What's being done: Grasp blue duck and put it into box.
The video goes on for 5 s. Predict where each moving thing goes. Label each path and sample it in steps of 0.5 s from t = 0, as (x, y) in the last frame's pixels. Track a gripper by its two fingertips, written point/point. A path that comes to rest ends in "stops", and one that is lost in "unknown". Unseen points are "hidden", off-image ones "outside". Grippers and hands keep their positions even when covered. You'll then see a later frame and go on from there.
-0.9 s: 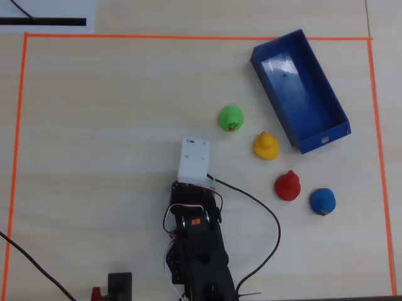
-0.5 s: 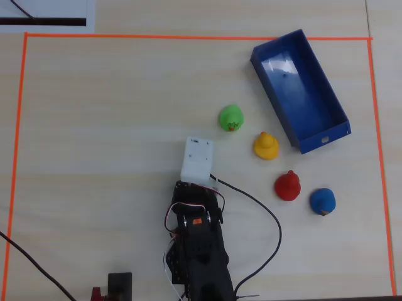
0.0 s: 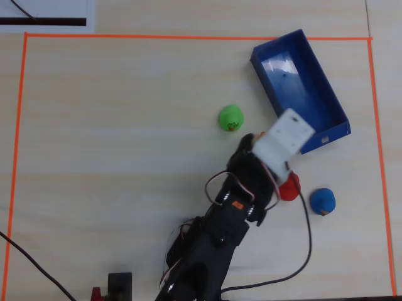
blue duck: (323, 201) (323, 201) (323, 201) (323, 201) (323, 201) (324, 200) (326, 177) (317, 125) hidden (296, 103) (296, 103)
gripper: (270, 147)/(261, 138) (381, 201)/(378, 177) (369, 210)/(364, 185) (349, 213)/(342, 187) (331, 209)/(323, 185) (328, 212)/(322, 193) (332, 196)/(329, 188) (314, 112)/(311, 105) (312, 100)/(302, 83) (250, 122)/(249, 121) (194, 176)/(194, 176)

